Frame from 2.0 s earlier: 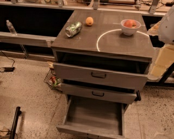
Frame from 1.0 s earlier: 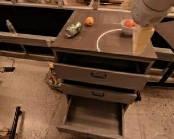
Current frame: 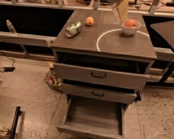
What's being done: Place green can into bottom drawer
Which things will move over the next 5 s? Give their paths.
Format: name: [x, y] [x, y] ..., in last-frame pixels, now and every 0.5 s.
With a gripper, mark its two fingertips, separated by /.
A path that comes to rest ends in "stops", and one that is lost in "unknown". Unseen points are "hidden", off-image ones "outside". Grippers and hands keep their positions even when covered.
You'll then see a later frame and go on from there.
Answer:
green soda can: [74, 29] [74, 29] [74, 29] [74, 29] [74, 29] [74, 29] [74, 29] [74, 29] [74, 29] [75, 29] [80, 30]
robot gripper: [122, 24]/[101, 0] [126, 23]/[107, 0] [127, 21]/[109, 0] [123, 23]/[105, 1] [115, 29]/[94, 7] [106, 33]/[83, 14] [98, 34]/[73, 21] [91, 34]/[67, 24] [87, 34]/[67, 25] [86, 32]/[70, 26] [86, 31]/[75, 27]

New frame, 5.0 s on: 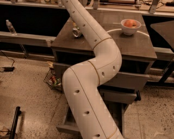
green soda can: [80, 30] [85, 22] [91, 20] [96, 21] [102, 21] [96, 9] hidden hidden hidden [98, 0] [100, 1]
robot gripper: [86, 31]/[75, 27] [91, 24]/[79, 18] [97, 23]/[85, 16] [103, 25]/[91, 17] [108, 26]/[97, 18] [105, 11]/[92, 3] [107, 0]/[94, 0] [106, 0]/[94, 0] [104, 0]/[94, 0] [105, 3]/[95, 0] [106, 6]/[97, 0]

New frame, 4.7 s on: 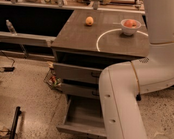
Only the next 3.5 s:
green soda can: [98, 0] [100, 1] [102, 3] [104, 6] [107, 13] [110, 19] [112, 24] [112, 29]
robot gripper: [105, 4]/[96, 0] [106, 7]/[98, 0] [107, 10]/[100, 0] [109, 15]/[103, 2] [111, 21]/[106, 9] [114, 28]/[108, 15] [116, 32]/[110, 20] [117, 35]/[110, 24]

